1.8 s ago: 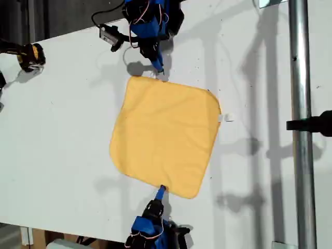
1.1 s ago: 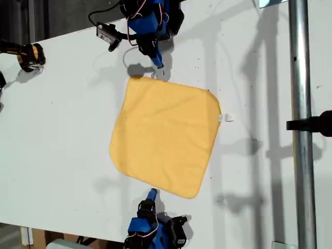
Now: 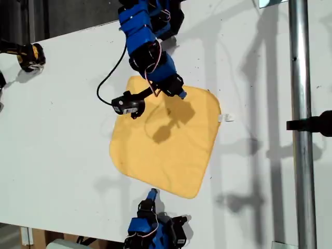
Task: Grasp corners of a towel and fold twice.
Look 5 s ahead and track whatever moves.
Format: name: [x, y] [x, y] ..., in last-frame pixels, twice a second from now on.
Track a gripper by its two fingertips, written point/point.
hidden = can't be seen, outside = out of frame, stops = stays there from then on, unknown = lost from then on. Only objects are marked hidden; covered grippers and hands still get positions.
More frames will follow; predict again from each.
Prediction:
robot's left gripper: [155, 188]/[155, 188] [155, 188]/[155, 188] [155, 188]/[155, 188] [155, 188]/[155, 188] [155, 188]/[155, 188] [155, 188]/[155, 188] [155, 185]/[155, 185] [155, 184]/[155, 184] [178, 187]/[178, 187] [187, 193]/[175, 196] [186, 194]/[173, 203]
robot's right gripper: [179, 94]/[179, 94] [191, 100]/[196, 104] [192, 96]/[206, 108] [198, 90]/[210, 105] [201, 92]/[212, 106] [206, 99]/[211, 105] [206, 99]/[206, 99] stops

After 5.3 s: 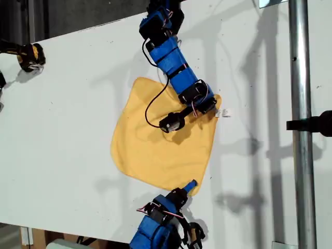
yellow towel: [167, 135] [166, 135] [165, 135] [169, 136] [168, 136] [158, 133] [146, 129] stops
robot's left gripper: [184, 193]/[173, 202] [188, 191]/[180, 200] [192, 189]/[191, 189] [192, 190]/[192, 190] [189, 187]/[189, 187] [152, 177]/[152, 177] [123, 171]/[123, 171] [111, 166]/[111, 166] [125, 169]/[125, 170] [135, 170]/[135, 170] [136, 174]/[131, 181]
robot's right gripper: [206, 99]/[207, 99] [207, 99]/[207, 99] [206, 98]/[207, 99] [207, 99]/[207, 99] [207, 102]/[207, 103] [163, 81]/[163, 81] [134, 79]/[134, 79] [115, 78]/[115, 78] [139, 83]/[139, 84] [157, 86]/[157, 86] [154, 77]/[160, 91]

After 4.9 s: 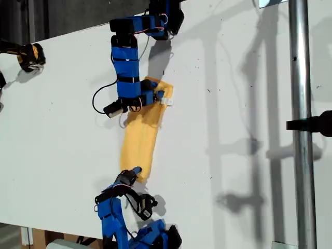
yellow towel: [144, 129] [144, 129] [144, 129] [144, 129] [144, 129] [148, 121] [152, 114] [155, 107] [156, 111] [155, 115] [153, 117]
robot's left gripper: [137, 172]/[135, 175] [126, 182]/[122, 189] [145, 186]/[142, 191] [159, 187]/[155, 189] [159, 187]/[156, 189] [159, 187]/[157, 188] stops
robot's right gripper: [157, 82]/[159, 86] [144, 69]/[148, 92] [154, 52]/[156, 74] [167, 63]/[162, 82] [164, 74]/[159, 92] [160, 88]/[155, 102] [157, 86]/[157, 87] [166, 59]/[166, 59] [165, 80]/[165, 80] [148, 108]/[148, 108] [148, 122]/[148, 122]

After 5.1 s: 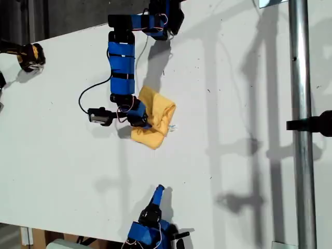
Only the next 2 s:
robot's left gripper: [161, 188]/[159, 189] [161, 188]/[159, 189] [163, 187]/[160, 188] [165, 184]/[163, 186] [166, 189]/[167, 193]
robot's right gripper: [146, 124]/[146, 125] [131, 129]/[130, 138] [142, 82]/[142, 84] [165, 60]/[165, 60] [163, 61]/[162, 63]

